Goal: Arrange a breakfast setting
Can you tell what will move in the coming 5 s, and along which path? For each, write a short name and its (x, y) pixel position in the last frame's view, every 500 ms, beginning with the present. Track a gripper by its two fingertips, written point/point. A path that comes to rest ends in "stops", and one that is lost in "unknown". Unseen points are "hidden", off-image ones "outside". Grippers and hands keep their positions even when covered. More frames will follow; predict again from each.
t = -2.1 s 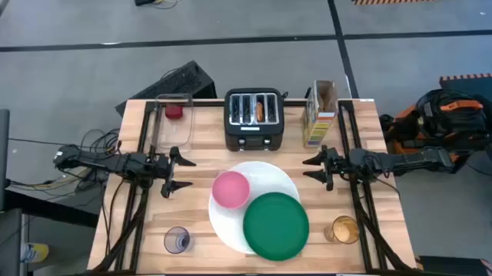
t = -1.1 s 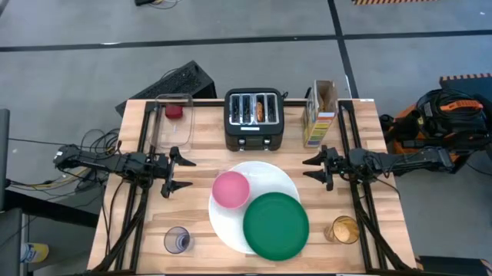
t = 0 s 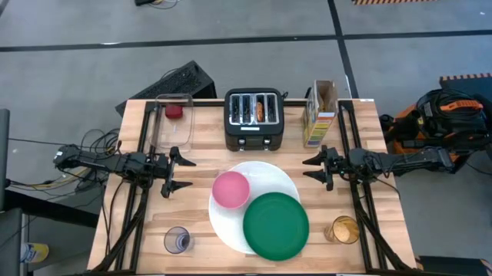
robot's left gripper: (196, 166)/(193, 183) (196, 166)/(193, 183) (196, 166)/(193, 183) (196, 166)/(193, 183) (196, 166)/(193, 183) (196, 166)/(193, 183) (196, 166)/(193, 183) (196, 166)/(193, 183) (196, 166)/(193, 183) (195, 157)/(195, 174) (195, 156)/(195, 174)
robot's right gripper: (303, 173)/(302, 163) (303, 173)/(302, 163) (302, 172)/(302, 161) (303, 172)/(302, 158) (303, 167)/(303, 155) (310, 159)/(306, 148) (331, 153)/(319, 142) (326, 140)/(320, 124) (319, 126)/(316, 109) (288, 107)/(291, 91) (251, 99)/(263, 89)

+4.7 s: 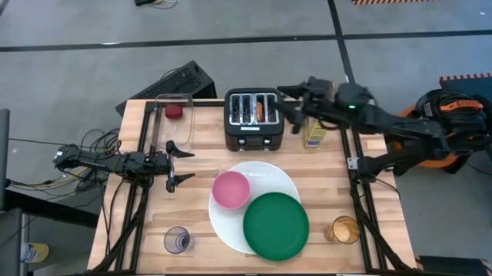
robot's right gripper: (269, 103)/(276, 89) (244, 94)/(257, 86) (242, 97)/(257, 94) (250, 107)/(265, 105) (250, 112)/(263, 110) (252, 111)/(265, 109) (255, 111)/(262, 110) (258, 111)/(262, 111) (257, 110)/(261, 109) stops

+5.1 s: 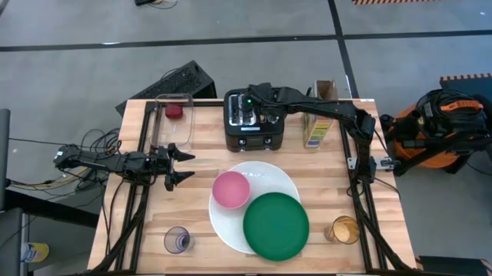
bagel half: (259, 109) (259, 102) (260, 95) (269, 82) (286, 77) (303, 79) (320, 82) (337, 85) (349, 93) (342, 115) (336, 137)
robot's left gripper: (195, 158)/(195, 172) (195, 158)/(195, 172) (195, 158)/(195, 172) (195, 158)/(195, 173) (195, 156)/(195, 171) (195, 156)/(195, 171) (194, 154)/(195, 168) (193, 150)/(195, 163) stops
robot's right gripper: (258, 106)/(261, 105) (259, 97)/(263, 96) (261, 86)/(265, 85) (272, 73)/(276, 72) (289, 68)/(292, 66) (308, 67)/(309, 64) (323, 68)/(324, 65) (330, 83)/(330, 80) (366, 72)/(366, 69) (360, 85)/(360, 82) (342, 121)/(341, 118)

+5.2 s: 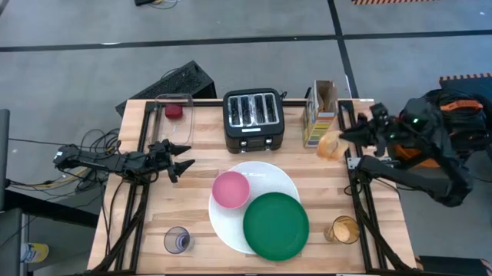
bagel half: (333, 146) (323, 166) (313, 185) (305, 197) (297, 206) (291, 214) (287, 221) stops
robot's right gripper: (336, 135)/(335, 132) (324, 158)/(323, 156) (314, 174)/(312, 173) (307, 188)/(306, 187) (299, 199)/(299, 197) (289, 206)/(290, 204) (285, 213)/(286, 211) (284, 215)/(285, 212) (286, 215)/(287, 211) (282, 215)/(282, 212) (272, 201)/(269, 200)

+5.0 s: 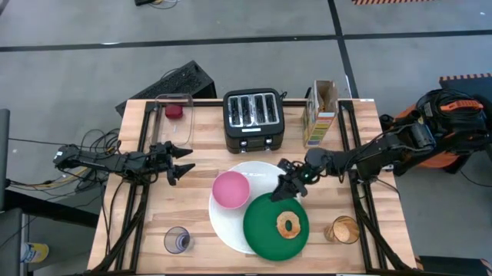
robot's right gripper: (272, 201)/(269, 200) (256, 178)/(252, 174) (260, 137)/(265, 131) (284, 135)/(293, 133) (300, 144)/(312, 144) (306, 146)/(324, 148) (307, 141)/(325, 142) (308, 136)/(326, 137) (306, 133)/(324, 133) (306, 126)/(325, 127) (308, 125)/(323, 126)

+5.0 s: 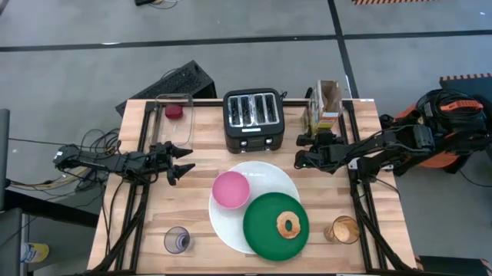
open cereal box: (322, 113) (324, 112) (323, 110) (320, 106) (308, 109) (293, 134) (286, 151) (282, 162) (278, 170) stops
robot's right gripper: (308, 125)/(323, 126) (312, 124)/(321, 125) (312, 124)/(322, 124) (314, 121)/(324, 120) (311, 121)/(320, 114) (303, 137)/(309, 127) (294, 154)/(296, 145) (293, 167)/(292, 158) (291, 167)/(289, 159) (290, 164)/(287, 157) (289, 162)/(284, 156)

